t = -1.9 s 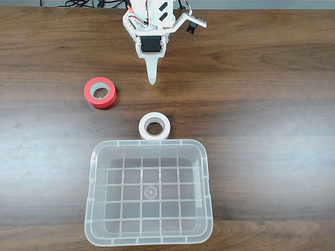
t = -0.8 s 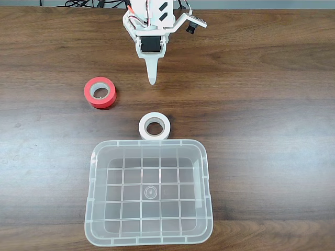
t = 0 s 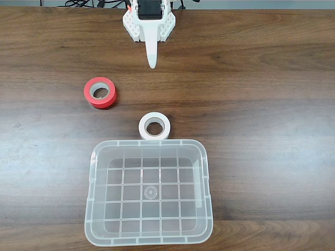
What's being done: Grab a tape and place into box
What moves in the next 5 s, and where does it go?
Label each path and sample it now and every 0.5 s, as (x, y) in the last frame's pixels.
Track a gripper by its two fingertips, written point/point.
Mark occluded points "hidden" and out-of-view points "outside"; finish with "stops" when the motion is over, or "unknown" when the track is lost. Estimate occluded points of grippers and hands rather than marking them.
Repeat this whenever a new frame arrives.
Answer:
white tape roll: (154, 127) (154, 127) (154, 127) (154, 127) (154, 127) (151, 125) (149, 119) (148, 130) (147, 174) (148, 198) (147, 202)
gripper: (152, 70)/(152, 70) (152, 82)/(152, 82) (152, 98)/(152, 98) (152, 111)/(152, 111) (147, 111)/(149, 120) (147, 115)/(148, 121) (147, 114)/(147, 116) (144, 103)/(145, 105) (142, 148)/(143, 150) (144, 184)/(145, 187) (148, 184)/(150, 193)

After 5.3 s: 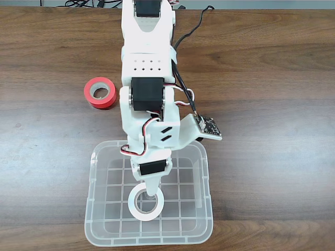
gripper: (148, 183)/(150, 191) (155, 142)/(156, 142) (164, 44)/(164, 44) (156, 38)/(157, 38) (157, 83)/(157, 83) (155, 89)/(155, 89) stops

